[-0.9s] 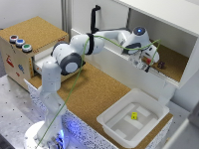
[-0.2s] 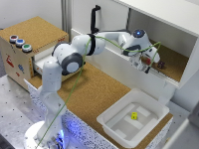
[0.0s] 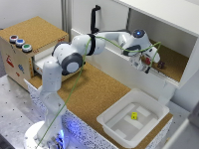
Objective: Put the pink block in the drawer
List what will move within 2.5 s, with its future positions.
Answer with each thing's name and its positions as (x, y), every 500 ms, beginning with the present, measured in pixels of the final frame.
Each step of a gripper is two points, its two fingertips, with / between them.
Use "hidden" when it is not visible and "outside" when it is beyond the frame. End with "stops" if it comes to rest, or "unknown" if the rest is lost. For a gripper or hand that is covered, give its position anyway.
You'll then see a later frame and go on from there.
pink block: (148, 61) (145, 60) (132, 61) (115, 58) hidden (72, 50)
gripper: (152, 59)/(148, 56) (149, 58)/(145, 56) (136, 60)/(132, 58) (112, 57)/(108, 55) (92, 51)/(87, 49) (73, 48)/(69, 48)

